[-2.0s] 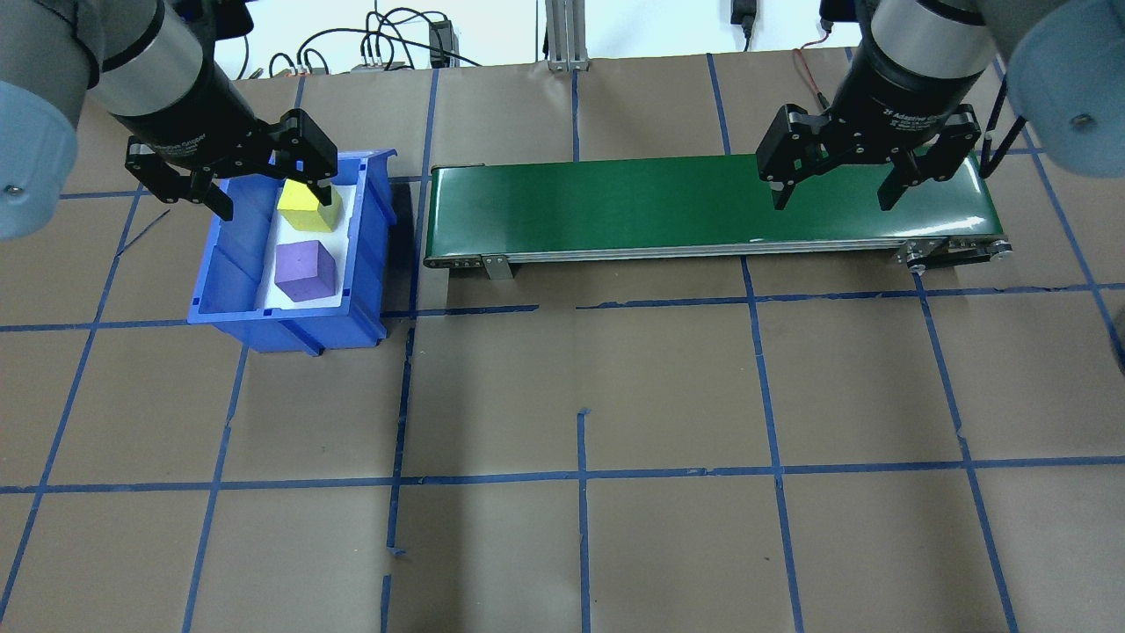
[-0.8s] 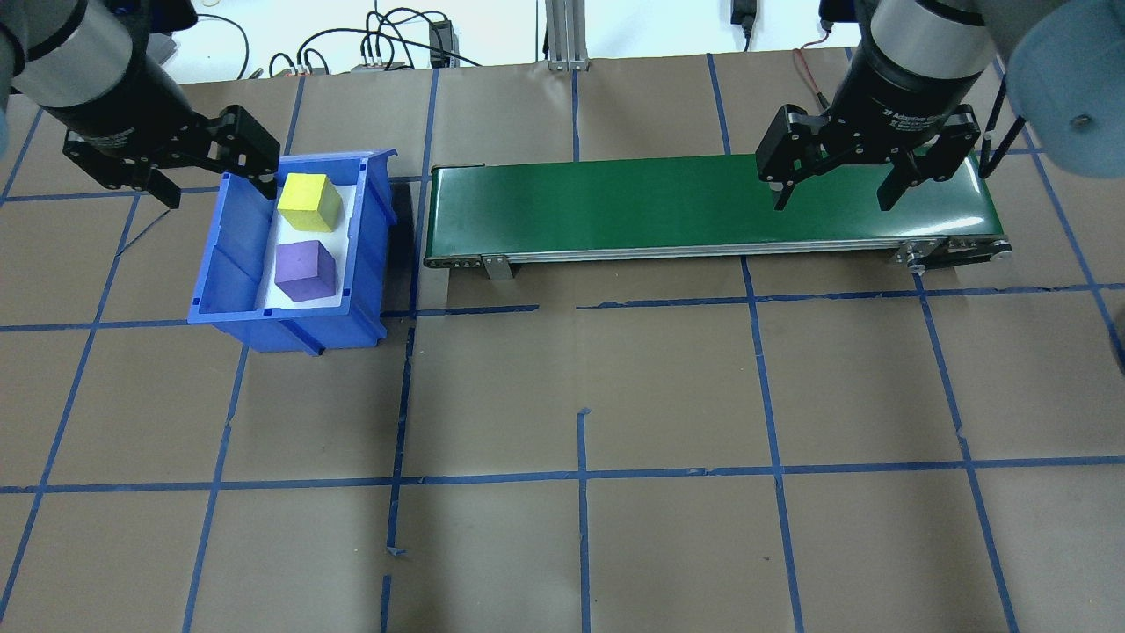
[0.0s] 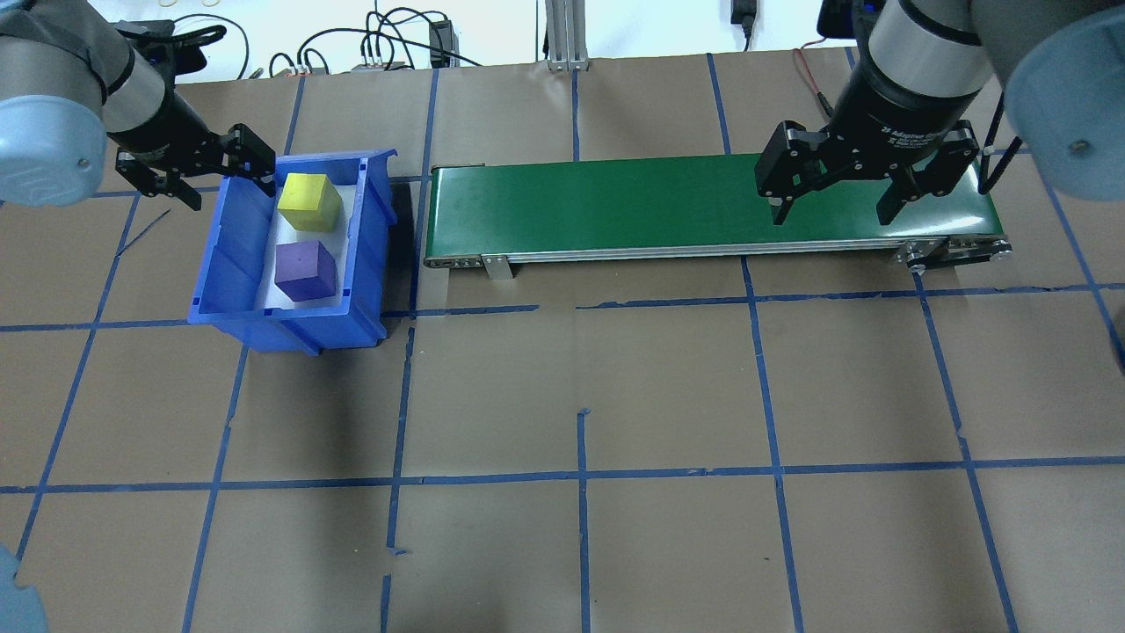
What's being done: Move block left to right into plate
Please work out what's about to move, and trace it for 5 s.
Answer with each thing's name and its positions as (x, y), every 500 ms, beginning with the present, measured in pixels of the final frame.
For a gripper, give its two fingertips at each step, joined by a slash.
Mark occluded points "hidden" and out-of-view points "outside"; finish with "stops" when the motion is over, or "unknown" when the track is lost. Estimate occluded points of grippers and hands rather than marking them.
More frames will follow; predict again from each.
purple block: (304, 271) (304, 271) (304, 271) (304, 271) (303, 268) (295, 216) (326, 132) (393, 146) (464, 183) (492, 191) (514, 190)
left gripper: (197, 209)/(272, 195) (238, 237)/(307, 219) (259, 266)/(325, 247) (272, 281)/(335, 262) (276, 275)/(335, 258) (265, 207)/(319, 202) (291, 115)/(353, 119) (360, 128)/(418, 135) (440, 167)/(485, 174) (432, 152)/(495, 156) (321, 129)/(389, 125)

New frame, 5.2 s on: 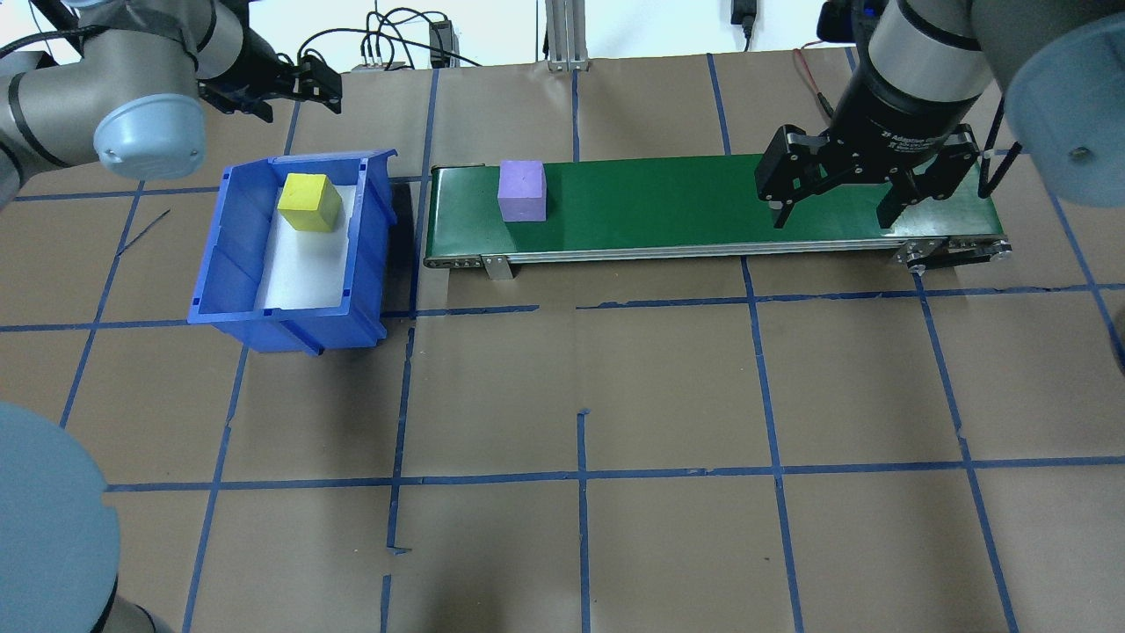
purple block: (522, 190) (544, 190) (567, 189) (590, 188) (610, 186) (630, 186) (659, 185) (681, 184) (703, 183) (724, 182) (746, 181)
yellow block: (309, 202) (309, 202) (309, 202) (309, 202) (305, 194) (317, 155) (417, 124) (476, 167) (495, 187) (515, 185) (537, 184)
left gripper: (269, 121)/(337, 113) (266, 162)/(331, 152) (270, 179)/(333, 172) (276, 188)/(337, 183) (277, 185)/(331, 187) (288, 139)/(336, 145) (389, 102)/(434, 111) (450, 142)/(495, 152) (456, 156)/(507, 167) (382, 150)/(449, 163) (264, 174)/(356, 185)
right gripper: (779, 225)/(882, 225) (779, 227)/(882, 227) (780, 225)/(884, 225) (780, 225)/(884, 225) (780, 225)/(884, 225) (780, 225)/(884, 225) (781, 224)/(886, 223) (809, 214)/(916, 206) (861, 192)/(970, 176) (923, 157)/(1016, 155) (939, 169)/(1007, 178)

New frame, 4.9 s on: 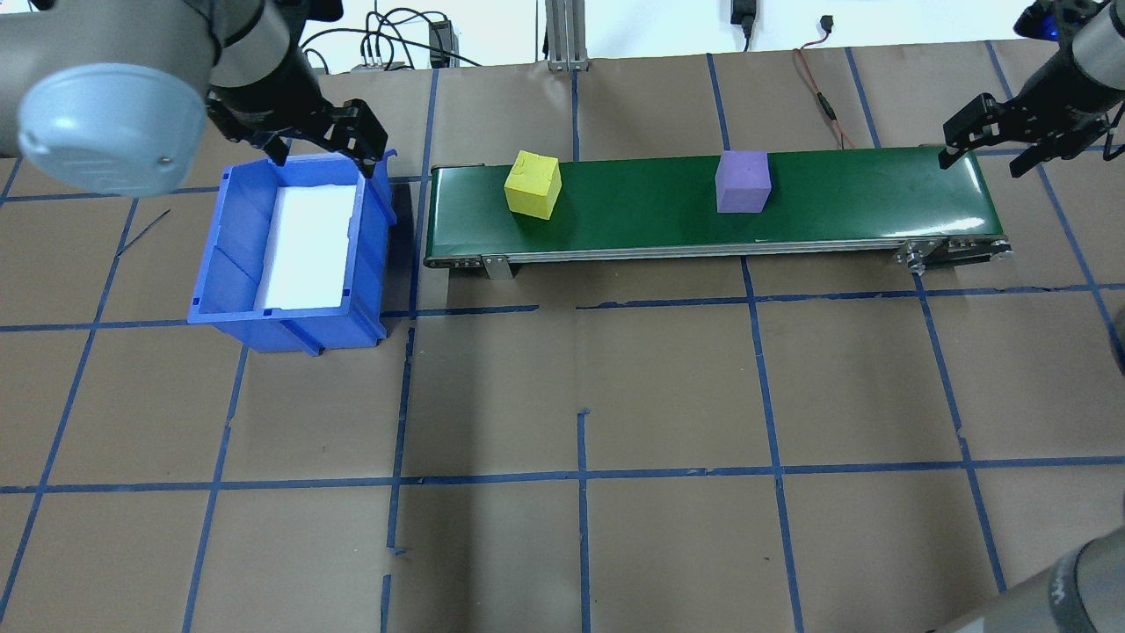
purple block: (742, 181) (764, 181) (786, 179) (805, 179) (824, 178) (851, 177) (872, 176) (892, 175) (908, 174) (918, 178) (957, 182)
yellow block: (533, 185) (554, 183) (574, 183) (593, 182) (612, 181) (638, 181) (658, 179) (678, 179) (699, 178) (721, 178) (741, 177)
left gripper: (281, 164)/(371, 176) (206, 209)/(307, 218) (202, 215)/(302, 224) (202, 216)/(302, 225) (196, 215)/(296, 222) (189, 211)/(289, 218) stops
right gripper: (942, 167)/(1014, 174) (923, 178)/(980, 193) (911, 181)/(963, 197) (911, 181)/(964, 197) (912, 180)/(964, 196) (911, 171)/(964, 189) (912, 151)/(965, 173) (902, 149)/(953, 174) (889, 151)/(948, 172) (891, 161)/(952, 174) (932, 173)/(993, 176)

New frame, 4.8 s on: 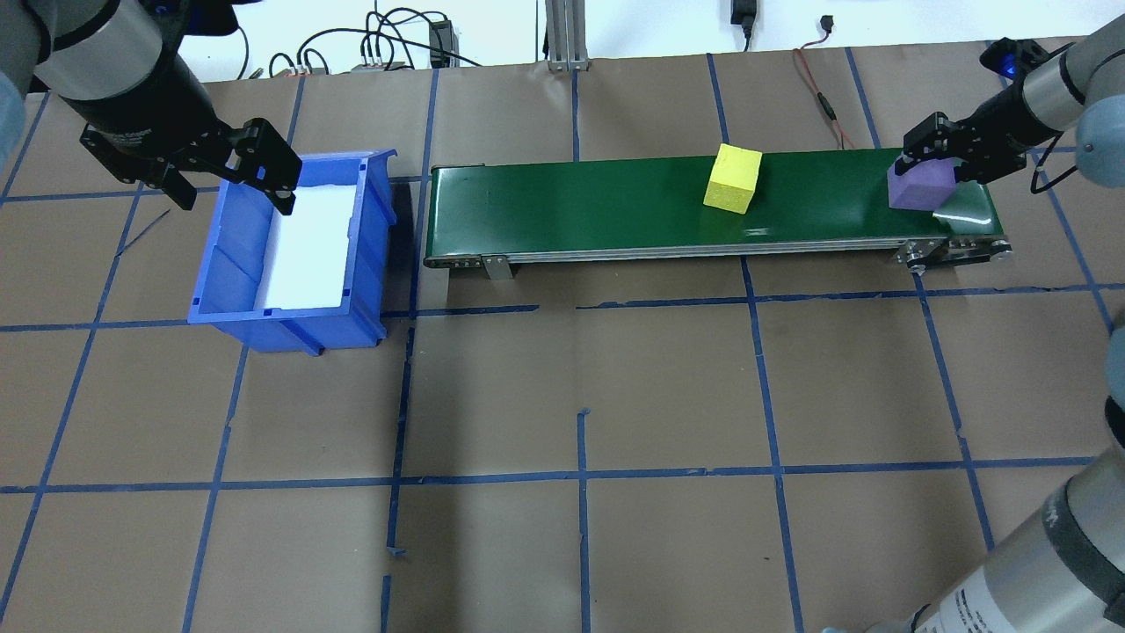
purple block: (921, 181) (997, 183) (1049, 185) hidden hidden hidden hidden hidden hidden hidden hidden
yellow block: (731, 178) (751, 177) (771, 176) (795, 175) (821, 174) (840, 173) (865, 171) (884, 171) (910, 169) (922, 169) (926, 170)
left gripper: (188, 207)/(288, 213) (179, 207)/(279, 211) (170, 207)/(270, 208) (168, 207)/(268, 206) (169, 209)/(270, 207) (165, 207)/(266, 207) (159, 206)/(259, 207) stops
right gripper: (897, 171)/(956, 178) (972, 177)/(1035, 174) (1023, 181)/(1088, 172) outside outside outside (1069, 183)/(1123, 197) (999, 164)/(1062, 180) (931, 148)/(991, 170) (897, 147)/(958, 168) (901, 158)/(960, 169)

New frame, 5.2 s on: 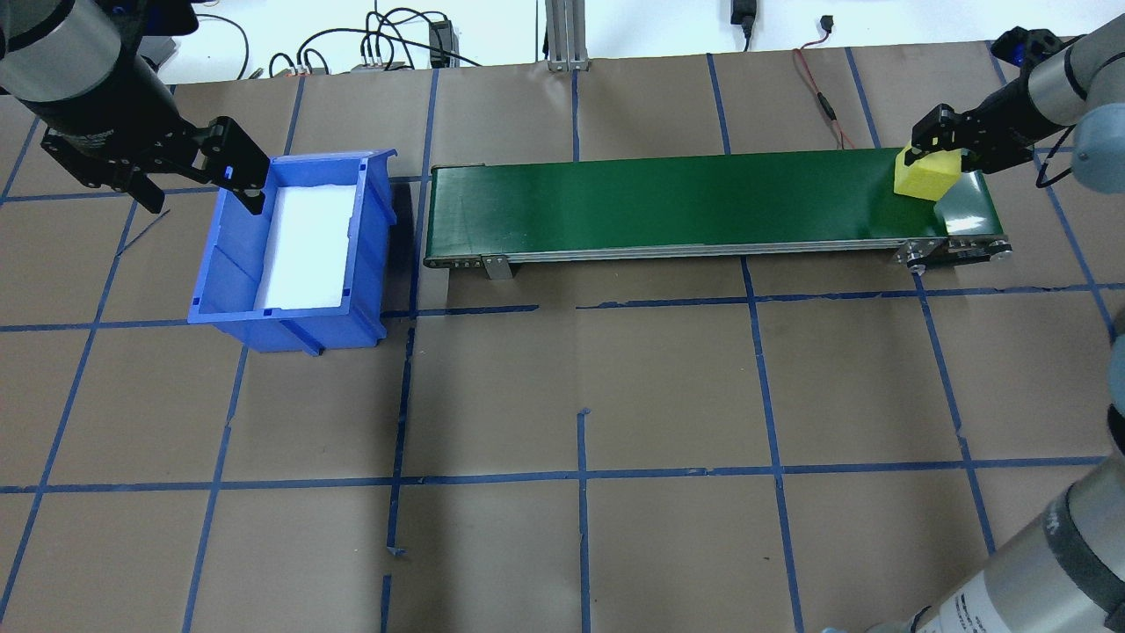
yellow block: (928, 171) (1033, 211) hidden hidden hidden hidden hidden hidden hidden hidden hidden
right gripper: (905, 162)/(962, 169) (1009, 206)/(1077, 206) outside outside outside outside outside outside outside (926, 227)/(1016, 206) (772, 239)/(873, 234)

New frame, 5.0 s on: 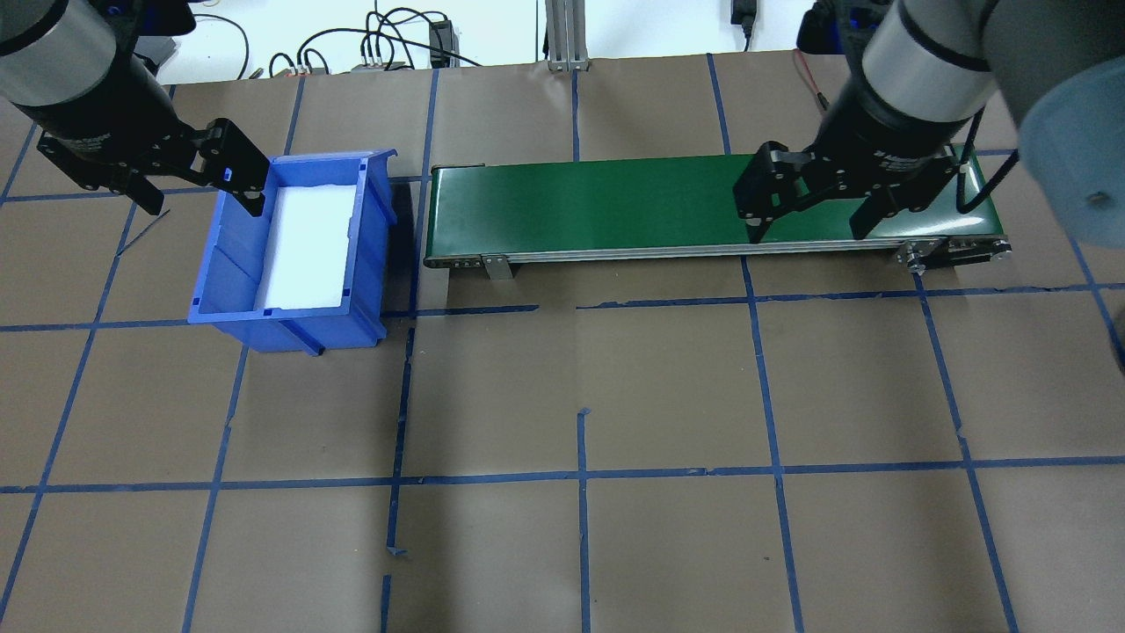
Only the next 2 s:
right gripper: (754, 241)/(856, 237) (723, 244)/(828, 245) (720, 244)/(826, 246) (713, 214)/(818, 216) (709, 181)/(814, 183)

